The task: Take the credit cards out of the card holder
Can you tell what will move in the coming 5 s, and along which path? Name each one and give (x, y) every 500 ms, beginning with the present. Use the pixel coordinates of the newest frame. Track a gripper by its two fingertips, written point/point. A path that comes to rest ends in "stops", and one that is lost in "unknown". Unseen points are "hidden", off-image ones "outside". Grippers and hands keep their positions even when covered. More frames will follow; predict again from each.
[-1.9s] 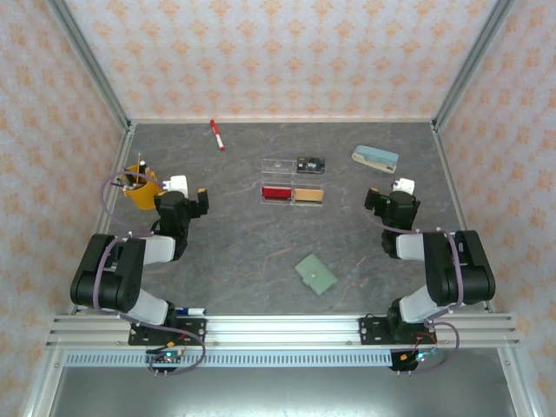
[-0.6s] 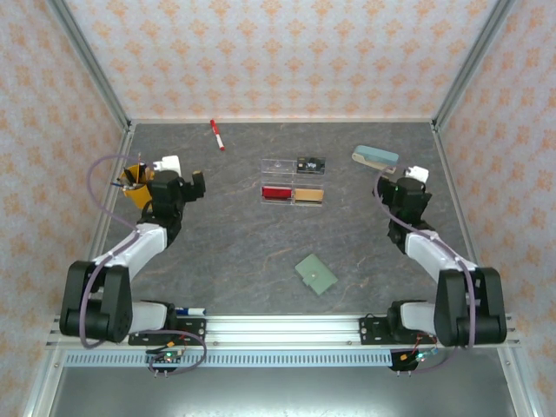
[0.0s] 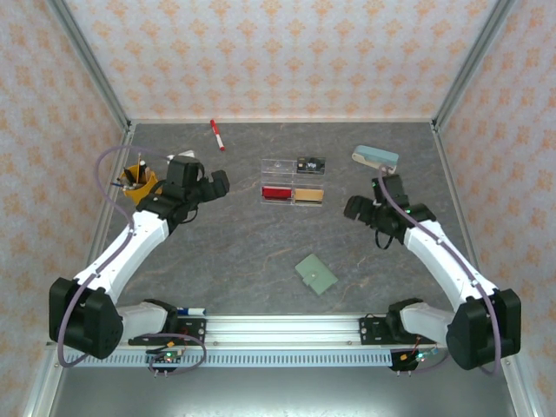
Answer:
green card holder: (316, 274) (316, 274) (316, 274) (309, 256) (304, 249) (302, 249) (305, 256) (303, 258) (295, 254) (284, 246) (273, 239)
robot's left gripper: (190, 188)/(221, 179) (204, 206)/(233, 197) (204, 214)/(232, 204) (210, 216)/(237, 205) (221, 225)/(247, 215) (218, 219)/(245, 208) (231, 219)/(256, 210) (268, 228)/(288, 227) (267, 228)/(284, 226) (258, 228)/(271, 226) (258, 233)/(273, 230)
robot's right gripper: (353, 209)/(379, 220) (313, 260)/(339, 258) (307, 263)/(328, 261) (302, 236)/(322, 238) (300, 226)/(322, 233) (279, 229)/(298, 232) (294, 238)/(315, 243) (320, 256)/(334, 261) (311, 250)/(314, 251) (285, 229)/(294, 229) (293, 231)/(304, 234)

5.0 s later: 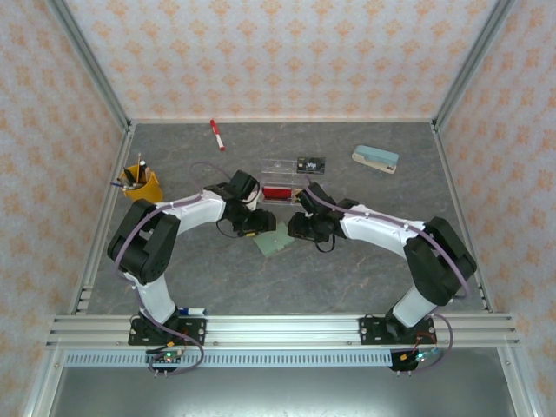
green card holder: (273, 239) (275, 240) (278, 242) (281, 241) (284, 239) (284, 238) (283, 237) (283, 237) (279, 235) (274, 236) (274, 236)
robot's left gripper: (258, 233)/(273, 230) (263, 246)/(274, 243) (265, 246)/(275, 243) (271, 241)/(275, 240) (274, 239)/(275, 239) (274, 238)/(274, 238) (273, 237)/(273, 237) (272, 237)/(273, 237) (268, 236)/(268, 236) (255, 242)/(270, 235) (227, 234)/(253, 223)
robot's right gripper: (293, 231)/(304, 234) (290, 236)/(299, 239) (287, 240)/(293, 243) (288, 237)/(295, 240) (278, 230)/(288, 234) (282, 236)/(291, 239) (290, 236)/(293, 237) (289, 236)/(289, 236) (313, 245)/(313, 245) (294, 236)/(307, 240) (280, 228)/(297, 230)

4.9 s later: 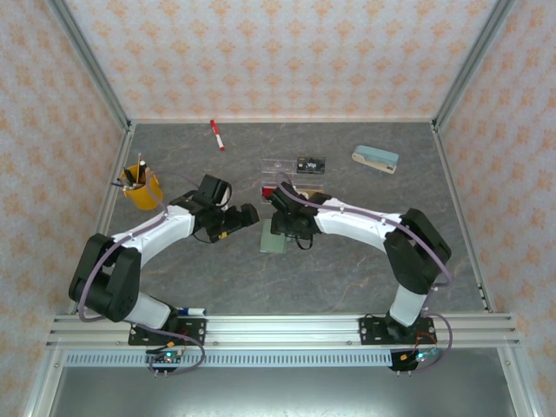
green card holder: (274, 236) (274, 236) (276, 235) (271, 235) (266, 236) stops
robot's left gripper: (230, 233)/(255, 221) (221, 236)/(247, 225) (215, 232)/(242, 220) (204, 226)/(230, 211) (227, 227)/(242, 218) (242, 233)/(251, 227) (240, 233)/(251, 227) (245, 235)/(253, 232) (245, 233)/(252, 230) (245, 235)/(255, 231) (256, 235)/(263, 232)
robot's right gripper: (279, 227)/(297, 230) (292, 232)/(300, 233) (293, 227)/(293, 227) (265, 216)/(265, 216) (291, 223)/(292, 223) (297, 231)/(297, 231) stops

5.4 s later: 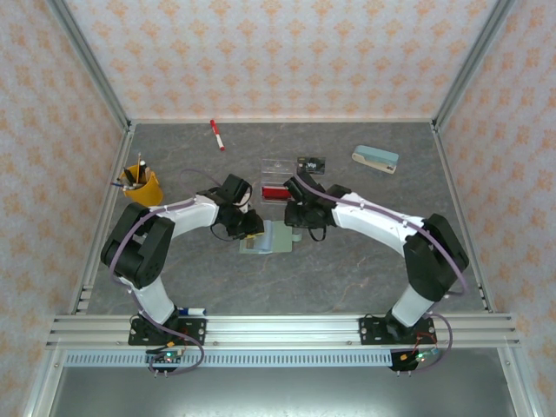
green card holder: (266, 237) (266, 237) (268, 237) (272, 237) (277, 238) stops
robot's left gripper: (257, 234)/(262, 233) (260, 234)/(260, 234) (253, 229)/(257, 228) (254, 236)/(262, 231) (263, 236)/(270, 232) (267, 235)/(274, 231) (260, 234)/(270, 230) (250, 234)/(260, 229) (259, 235)/(267, 230) (262, 238)/(270, 234) (266, 239)/(271, 236)
robot's right gripper: (291, 219)/(301, 220) (265, 237)/(275, 238) (270, 238)/(275, 239) (273, 238)/(279, 239) (279, 233)/(285, 234) (289, 235)/(295, 237) (290, 236)/(296, 238) (271, 229)/(286, 230) (280, 235)/(287, 236) stops

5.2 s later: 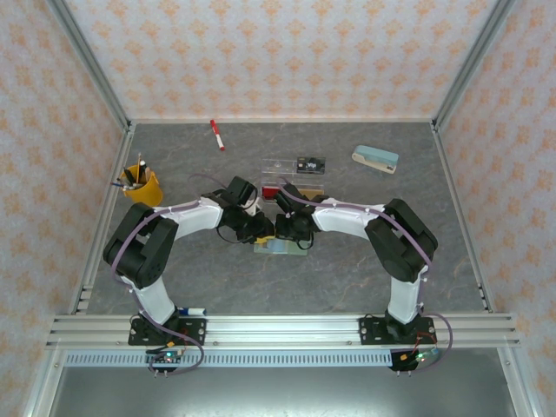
robot's left gripper: (270, 239)/(274, 237) (272, 238)/(273, 237) (283, 235)/(291, 230) (293, 232)/(303, 227) (262, 219)/(272, 213) (253, 230)/(263, 223) (266, 237)/(274, 232) (269, 238)/(277, 233) (270, 238)/(278, 234) (271, 236)/(277, 233) (262, 237)/(270, 234)
robot's right gripper: (281, 235)/(286, 236) (284, 235)/(292, 236) (303, 220)/(316, 224) (313, 217)/(324, 222) (286, 225)/(297, 227) (282, 235)/(291, 236) (286, 235)/(291, 236) (286, 235)/(290, 236) (287, 235)/(290, 237) (288, 235)/(289, 236) (285, 231)/(286, 232)

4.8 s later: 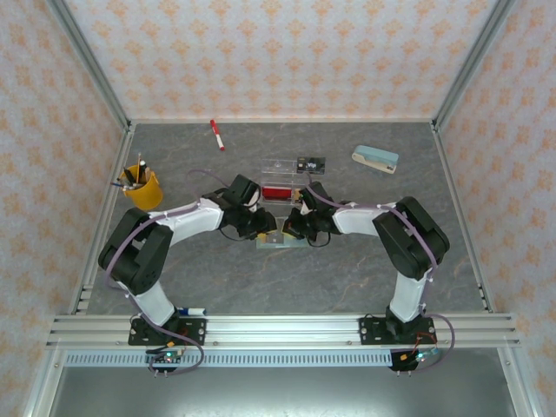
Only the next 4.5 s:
robot's left gripper: (268, 233)/(275, 230) (262, 237)/(267, 234) (261, 238)/(267, 235) (266, 236)/(273, 232) (270, 240)/(276, 236) (268, 238)/(274, 234) (272, 238)/(279, 235) (275, 240)/(282, 236) (279, 235)/(279, 235) (251, 240)/(254, 239)
robot's right gripper: (285, 232)/(285, 232) (288, 228)/(294, 230) (281, 224)/(293, 224) (288, 222)/(291, 222) (289, 222)/(291, 223) (289, 221)/(291, 222) (289, 221)/(291, 222) (289, 222)/(291, 222) (290, 222)/(297, 223) (292, 212)/(305, 217)

